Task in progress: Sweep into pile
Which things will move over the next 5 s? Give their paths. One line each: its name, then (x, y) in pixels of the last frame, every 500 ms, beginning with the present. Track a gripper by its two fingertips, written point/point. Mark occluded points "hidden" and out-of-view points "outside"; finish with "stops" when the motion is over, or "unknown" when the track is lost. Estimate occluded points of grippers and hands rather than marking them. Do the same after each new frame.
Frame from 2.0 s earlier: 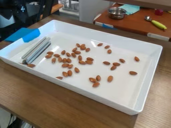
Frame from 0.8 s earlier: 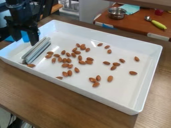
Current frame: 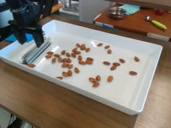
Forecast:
silver metal bar: (36, 51) (36, 51) (40, 53) (55, 57) (70, 62) (86, 70) (97, 75) (81, 53) (66, 47) (56, 49) (68, 51)
brown almonds: (81, 62) (81, 62) (82, 62) (85, 64) (89, 66) (97, 70) (102, 74) (104, 75) stops
black robot gripper: (23, 44)/(39, 47) (25, 50)/(42, 53) (31, 57)/(42, 62) (44, 64)/(55, 69) (58, 70)/(68, 76) (74, 78)/(84, 84) (84, 83)/(95, 90) (67, 59)/(78, 64) (53, 52)/(63, 57) (44, 54)/(53, 59) (56, 55)/(65, 60)

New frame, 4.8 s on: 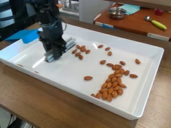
silver metal bar: (61, 50) (80, 52) (93, 51) (97, 46) (100, 40) (59, 41) (46, 46) (39, 52) (43, 58) (62, 63) (80, 67)
brown almonds: (104, 75) (105, 75) (108, 76) (111, 77) (115, 78) (115, 78) (115, 78) (115, 78) (115, 78) stops
black robot gripper: (48, 54)/(57, 59) (68, 57)/(77, 62) (81, 57)/(90, 62) (84, 53)/(92, 56) (87, 48)/(95, 51) (47, 46)/(54, 50) (33, 51)/(40, 55) (25, 57)/(32, 62) (29, 62)/(35, 68) (48, 67)/(55, 73) (67, 72)/(75, 78)

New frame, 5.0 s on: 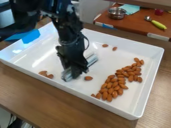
silver metal bar: (80, 67) (69, 61) (58, 55) (54, 55) (54, 60) (68, 67) (89, 76) (85, 61) (73, 45) (74, 47) (90, 47)
brown almonds: (116, 79) (116, 79) (116, 79) (116, 79) (117, 79) (118, 80) (119, 80) stops
black robot gripper: (67, 72)/(75, 78) (55, 66)/(64, 72) (44, 60)/(52, 65) (40, 61)/(48, 66) (40, 67)/(47, 72) (54, 74)/(62, 80) (75, 84)/(85, 90) (73, 69)/(83, 74) (62, 51)/(72, 55) (64, 52)/(73, 56) (79, 53)/(87, 58)

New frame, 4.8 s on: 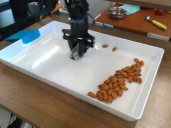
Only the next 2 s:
silver metal bar: (83, 46) (100, 49) (100, 48) (74, 43) (44, 48)
black robot gripper: (73, 53)/(81, 56) (88, 55)/(96, 59) (86, 54)/(95, 59) (61, 49)/(69, 54) (31, 52)/(39, 57)

